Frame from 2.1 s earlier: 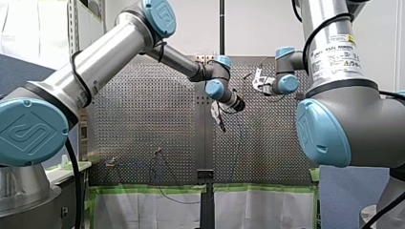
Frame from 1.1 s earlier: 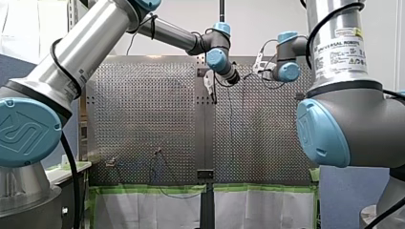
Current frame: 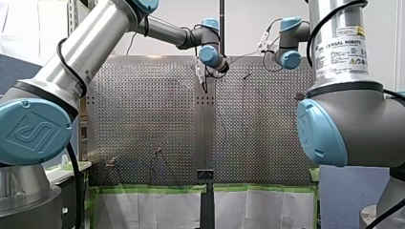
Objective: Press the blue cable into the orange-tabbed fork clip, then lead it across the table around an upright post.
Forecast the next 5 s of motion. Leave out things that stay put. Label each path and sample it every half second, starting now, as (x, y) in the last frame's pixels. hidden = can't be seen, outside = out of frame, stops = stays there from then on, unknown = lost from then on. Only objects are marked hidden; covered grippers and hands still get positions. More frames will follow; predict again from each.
blue cable: (205, 144) (204, 147) (204, 148) (204, 147) (205, 145) (204, 140) (202, 128) (202, 122) (203, 120) stops
robot's left gripper: (226, 68) (229, 74) (228, 76) (229, 88) (228, 94) (227, 95) (227, 95) (227, 95) (228, 95) (228, 95) (230, 99)
robot's right gripper: (270, 49) (272, 59) (276, 74) (276, 98) (278, 119) (280, 137) (282, 155) (287, 163) (290, 168) (292, 169) (293, 176)

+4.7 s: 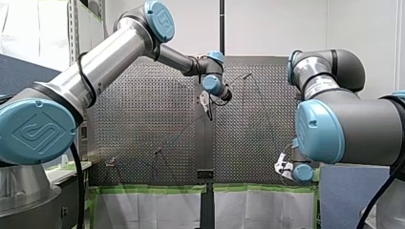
robot's left gripper: (229, 96) (230, 101) (226, 105) (233, 85) (250, 64) (247, 65) (239, 66) (231, 67) (231, 67) (232, 67) (243, 61)

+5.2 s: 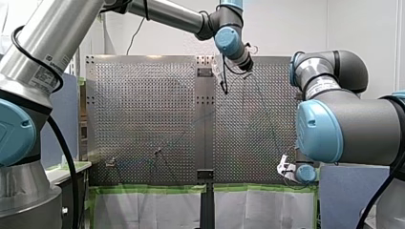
robot's left gripper: (249, 65) (249, 78) (246, 91) (242, 102) (236, 114) (229, 126) (220, 136) (211, 143) stops

